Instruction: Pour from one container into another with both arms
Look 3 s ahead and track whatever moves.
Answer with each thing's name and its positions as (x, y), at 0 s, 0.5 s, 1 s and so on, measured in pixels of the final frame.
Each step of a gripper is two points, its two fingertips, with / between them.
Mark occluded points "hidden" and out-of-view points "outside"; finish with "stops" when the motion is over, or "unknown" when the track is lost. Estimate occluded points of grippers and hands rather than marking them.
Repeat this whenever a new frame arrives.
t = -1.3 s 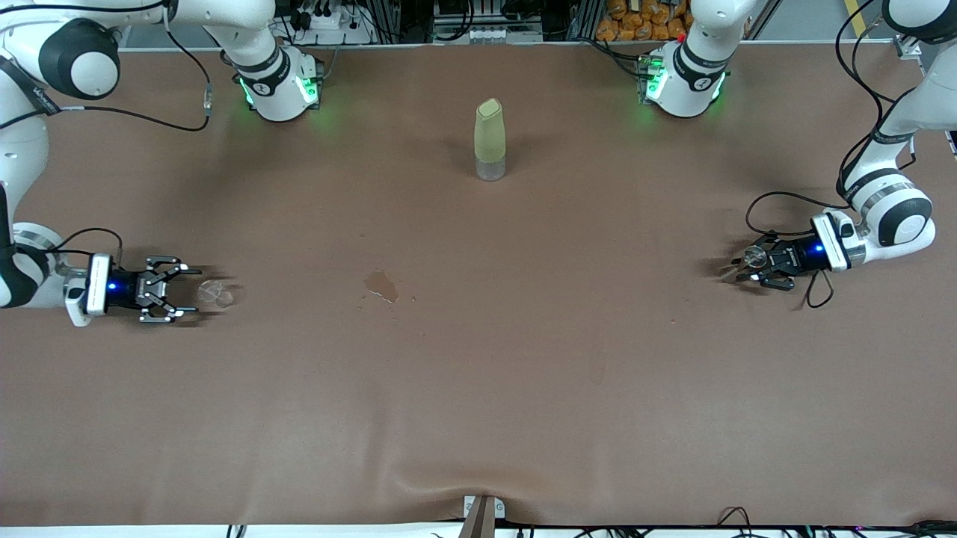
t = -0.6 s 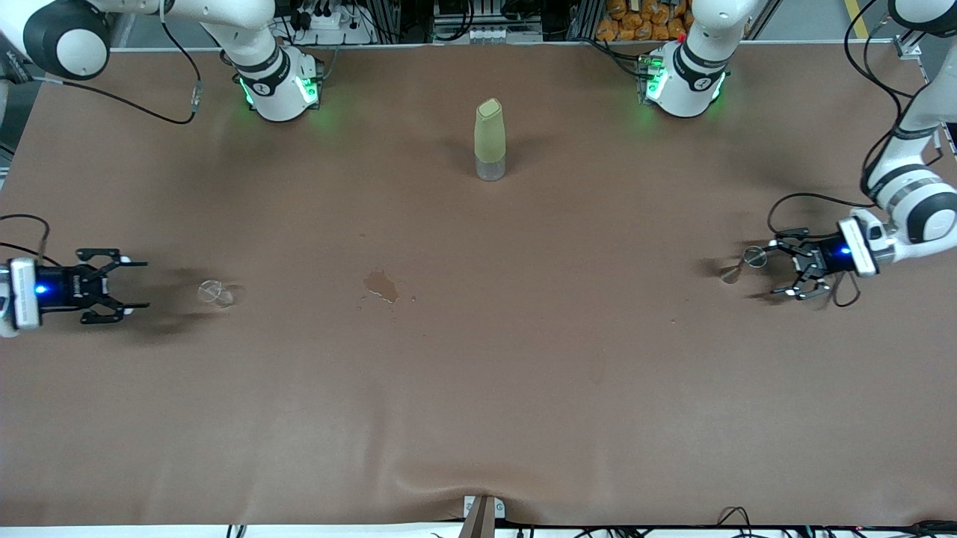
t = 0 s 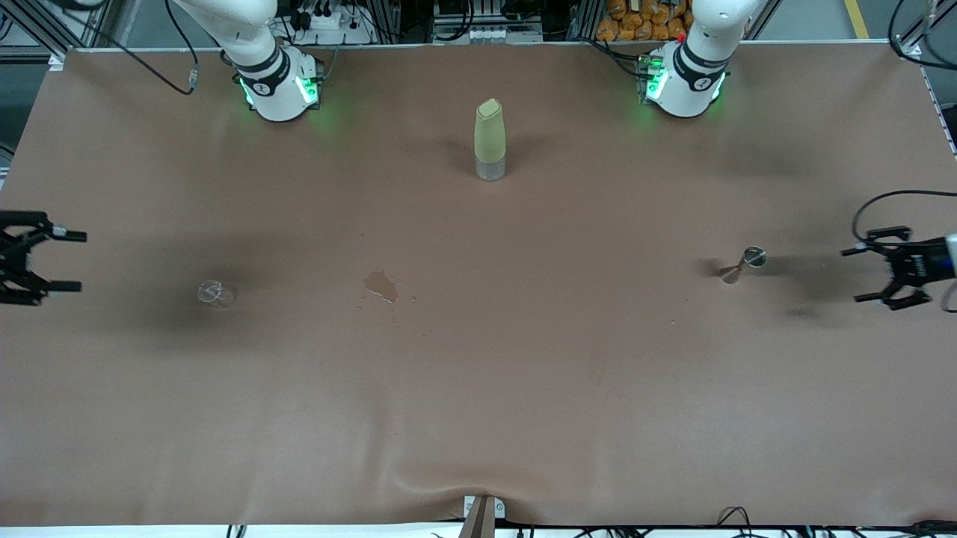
robot's left gripper: (840, 257)/(853, 298) (896, 258)/(924, 295) (904, 250)/(954, 263) (812, 261)/(867, 257) (792, 265)/(845, 259) (803, 243)/(860, 245) (811, 241)/(868, 245)
robot's right gripper: (84, 286)/(89, 240) (70, 252)/(95, 215) (30, 210)/(83, 191) outside/(45, 174) outside/(44, 206) (32, 196)/(87, 199) (34, 193)/(92, 197)

